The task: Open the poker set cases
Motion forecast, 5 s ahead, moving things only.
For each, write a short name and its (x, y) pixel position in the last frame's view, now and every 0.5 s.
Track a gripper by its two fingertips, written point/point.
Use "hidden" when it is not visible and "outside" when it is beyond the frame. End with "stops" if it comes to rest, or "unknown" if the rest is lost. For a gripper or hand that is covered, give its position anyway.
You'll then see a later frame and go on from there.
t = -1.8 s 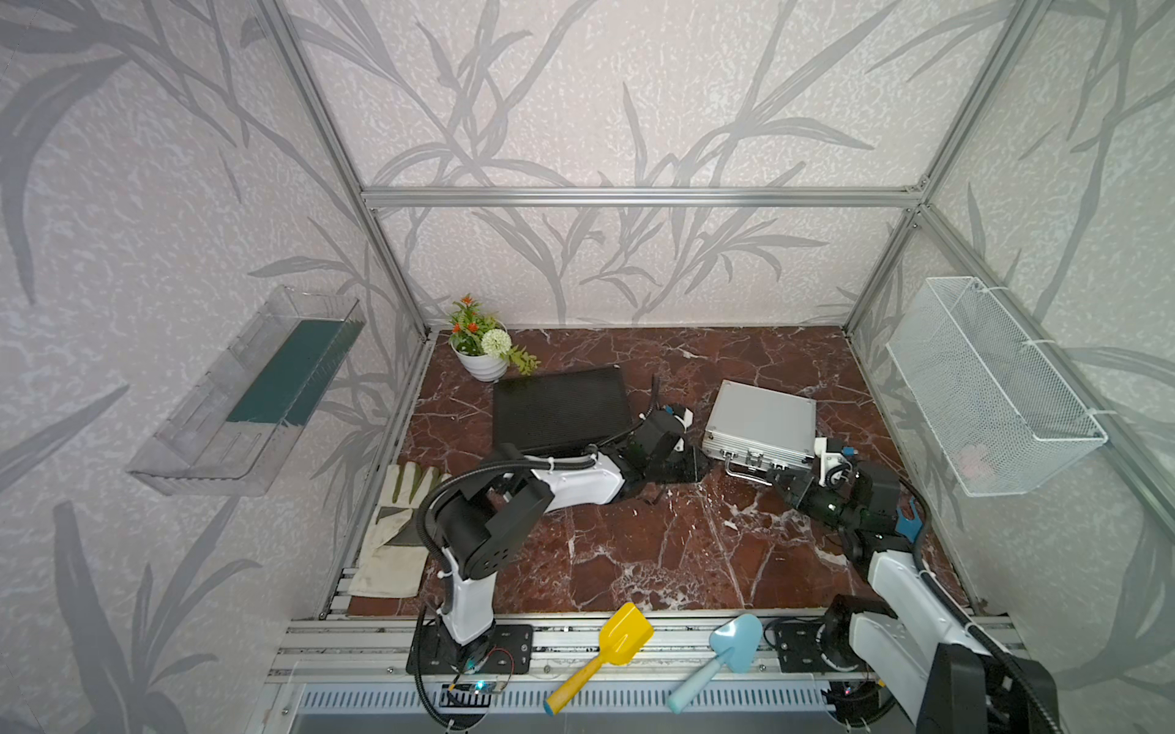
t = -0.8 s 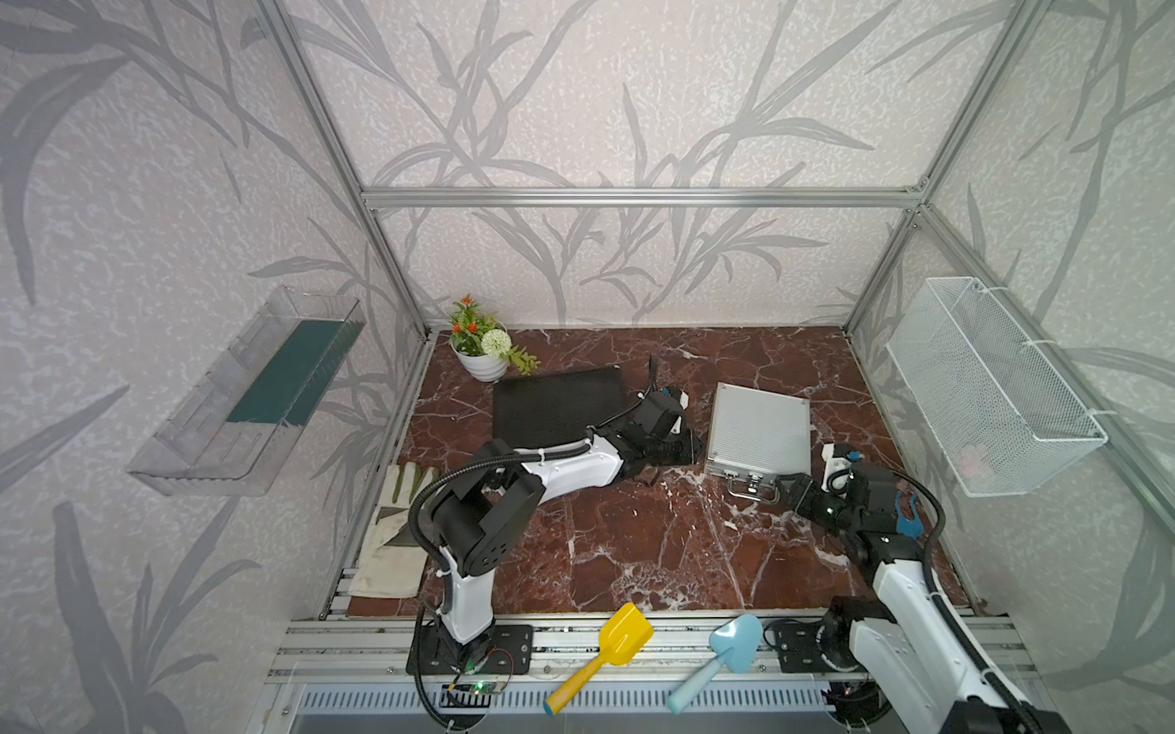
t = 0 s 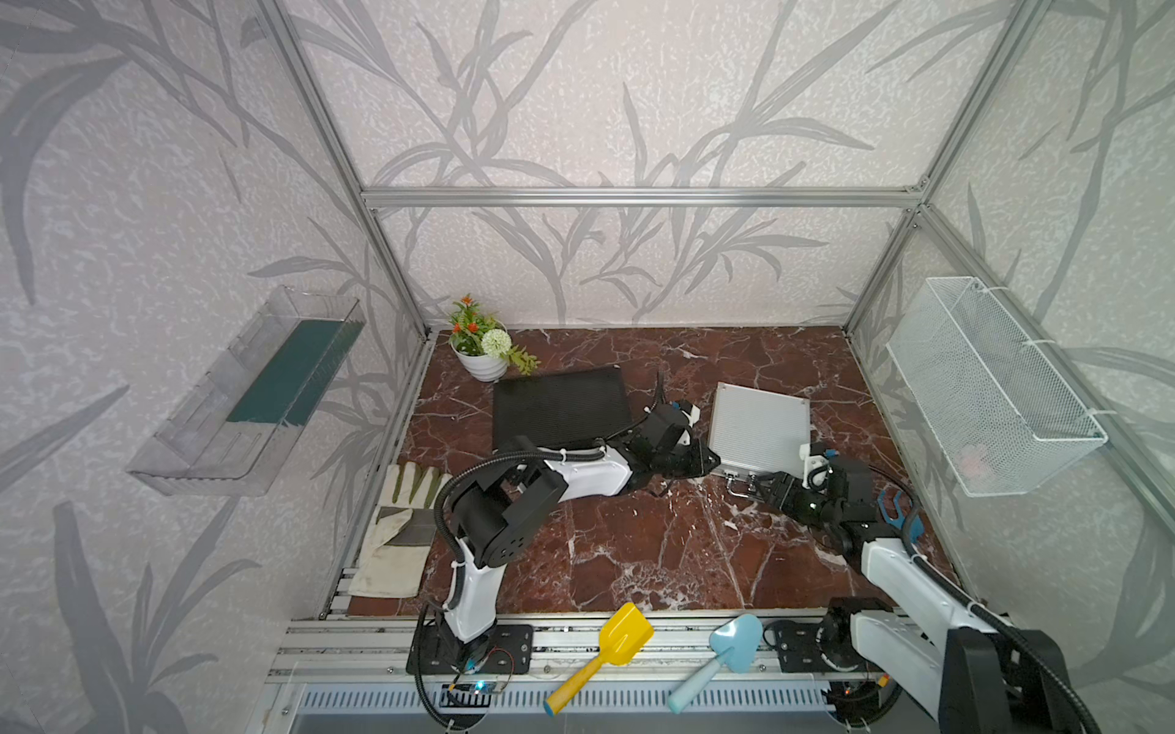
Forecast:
left gripper: (722, 457)/(718, 464) (718, 455)/(716, 462) (709, 461)/(707, 468) (709, 455)/(707, 463) (709, 451)/(707, 459) (709, 451)/(707, 459) (709, 451)/(707, 459) (709, 451)/(707, 459) (713, 454)/(710, 461) (713, 448)/(710, 456) (709, 436)/(707, 444)
right gripper: (753, 477)/(751, 486) (740, 472)/(740, 481) (732, 468)/(732, 477) (726, 466)/(727, 475) (721, 465)/(723, 474) (718, 468)/(720, 476) (716, 469)/(718, 477) (716, 468)/(718, 477) (718, 466)/(720, 475) (735, 462)/(737, 473) (761, 457)/(763, 473)

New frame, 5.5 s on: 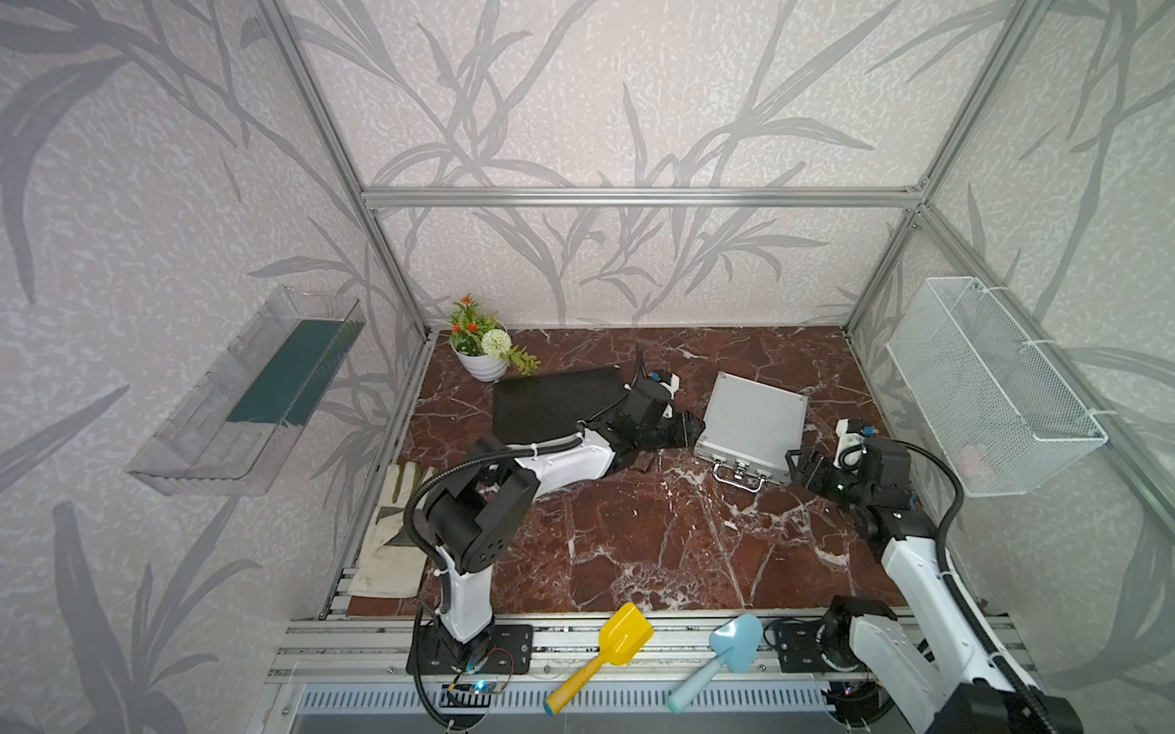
left gripper: (705, 424)/(703, 433) (702, 418)/(700, 426) (712, 424)/(709, 431) (719, 425)/(716, 432) (721, 426)/(718, 434) (708, 432)/(705, 440) (708, 442)/(705, 449) (712, 447)/(708, 454) (715, 450)/(711, 458) (724, 454)/(720, 462) (737, 459)/(732, 467)
right gripper: (788, 453)/(789, 473) (779, 461)/(783, 477) (773, 464)/(778, 479) (773, 454)/(782, 473) (768, 450)/(778, 470) (746, 466)/(751, 479) (733, 469)/(736, 479) (727, 464)/(731, 476) (726, 460)/(731, 473) (737, 451)/(744, 467) (756, 438)/(765, 458)

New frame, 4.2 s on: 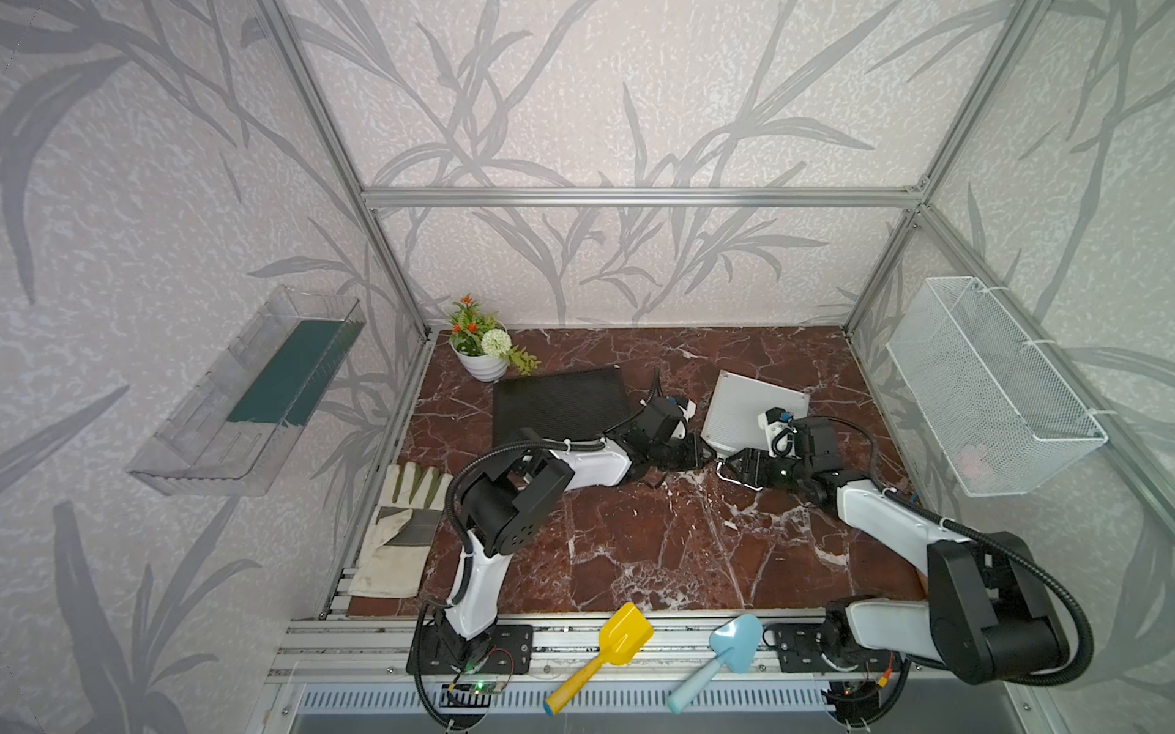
left gripper: (716, 451)/(712, 459) (729, 456)/(725, 464) (742, 461)/(737, 469) (751, 462)/(745, 472) (756, 462)/(751, 472) stops
right gripper: (725, 459)/(731, 472) (744, 446)/(752, 463) (763, 433)/(774, 455) (775, 434)/(784, 454) (782, 444)/(788, 459) stops

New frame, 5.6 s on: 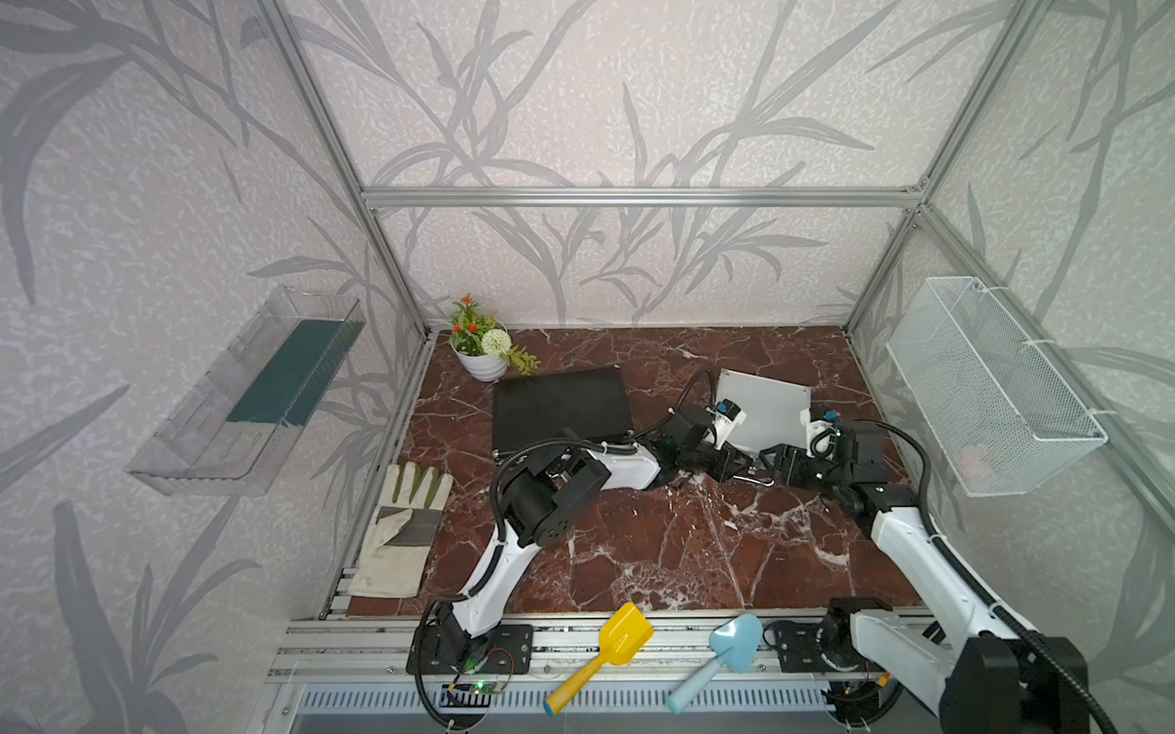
left gripper: (755, 459)/(747, 468) (751, 458)/(744, 468) (747, 457)/(740, 468) (735, 433)/(724, 450) (728, 414)/(716, 435) (736, 414)/(724, 431) (744, 413)/(733, 427) stops
right gripper: (760, 451)/(767, 470) (748, 454)/(753, 470) (735, 457)/(739, 470) (739, 455)/(744, 469) (741, 453)/(748, 468) (740, 453)/(747, 467) (738, 453)/(746, 466) (733, 454)/(739, 467) (724, 458)/(730, 469) stops

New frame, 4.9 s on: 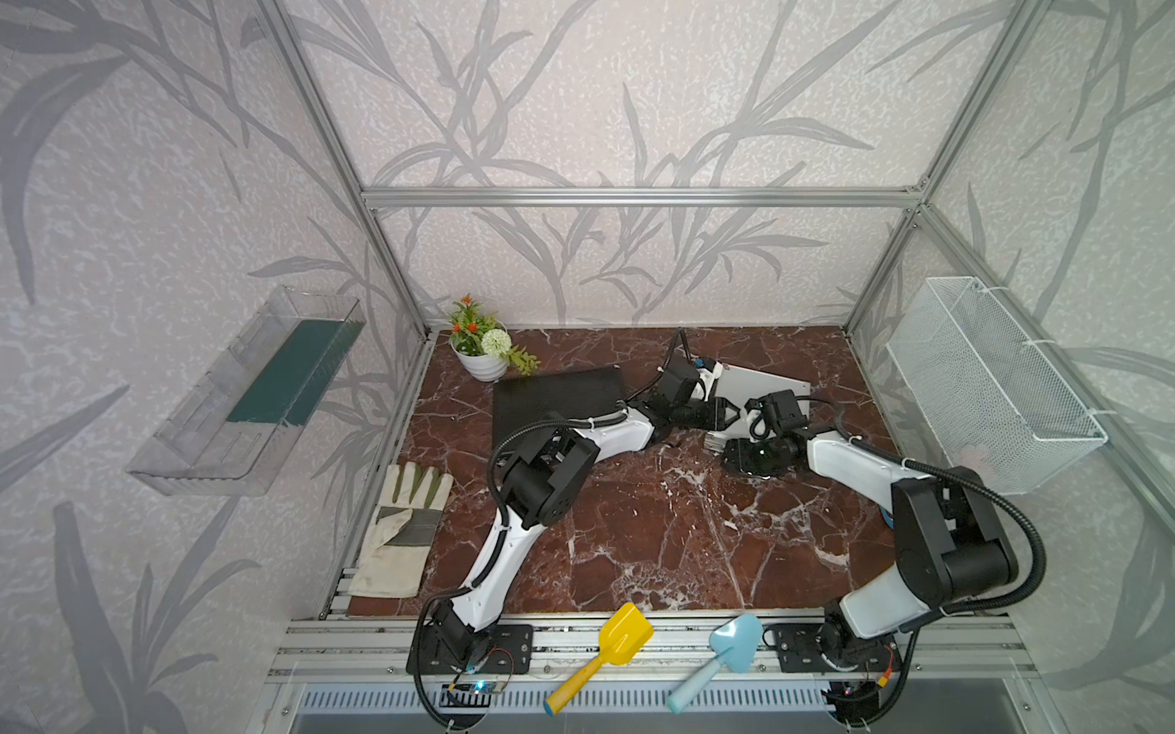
left gripper: (742, 411)/(732, 424) (744, 411)/(732, 424) (744, 411)/(732, 424) (743, 411)/(732, 424) (742, 411)/(731, 424) (742, 413)/(731, 426) (738, 415)/(727, 429) (736, 417)/(725, 429) (733, 415)/(723, 430) (721, 420)/(711, 435) (756, 449)/(745, 461)
right gripper: (723, 451)/(727, 466) (727, 450)/(732, 464) (725, 453)/(731, 466) (722, 450)/(730, 463) (720, 446)/(729, 461) (722, 448)/(734, 464) (725, 446)/(738, 464) (725, 453)/(738, 470) (722, 445)/(740, 467) (749, 436)/(764, 458) (754, 438)/(769, 459)

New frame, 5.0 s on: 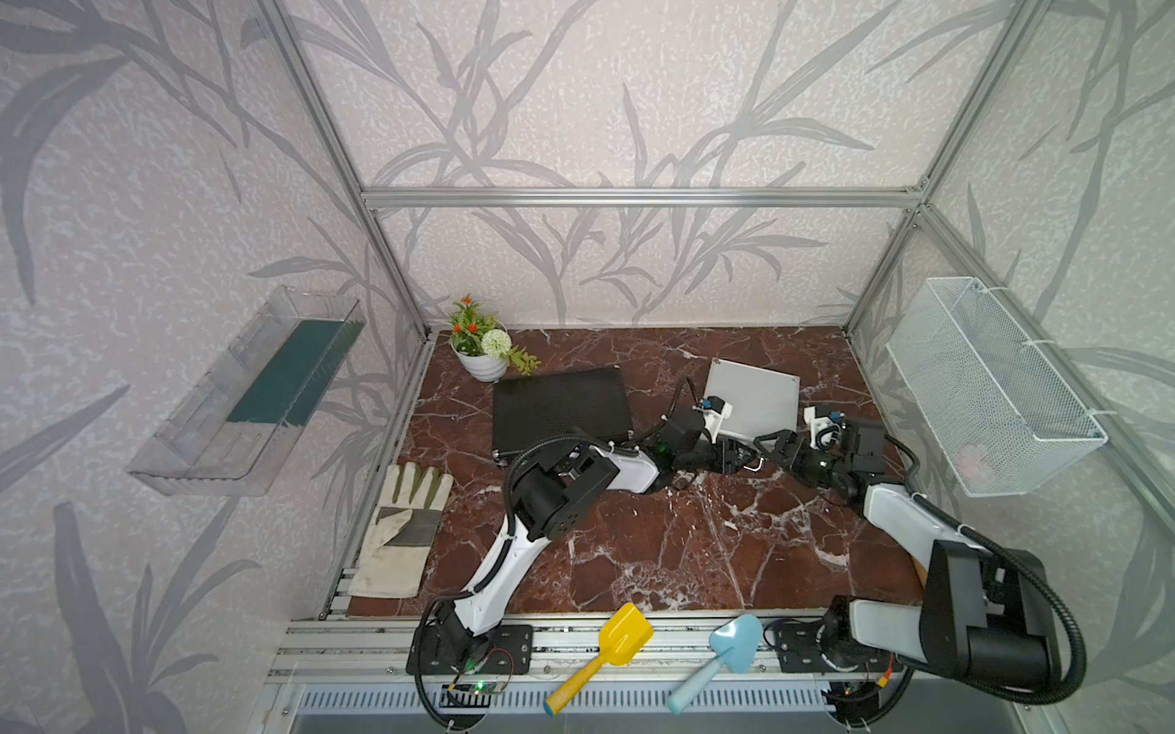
left gripper: (758, 451)/(747, 462) (758, 450)/(747, 463) (751, 433)/(738, 451) (751, 433)/(738, 452) (749, 439)/(736, 455) (751, 439)/(738, 455) (755, 441)/(742, 457) (756, 445)/(744, 460) (756, 447)/(743, 461) (745, 449)/(734, 463) (722, 398)/(709, 418)
right gripper: (755, 439)/(769, 459) (754, 439)/(769, 459) (753, 444)/(767, 462) (751, 442)/(766, 461) (749, 442)/(766, 461) (751, 442)/(766, 461) (755, 442)/(768, 461) (755, 442)/(769, 461) (755, 442)/(770, 460) (768, 440)/(782, 458) (782, 435)/(795, 453)

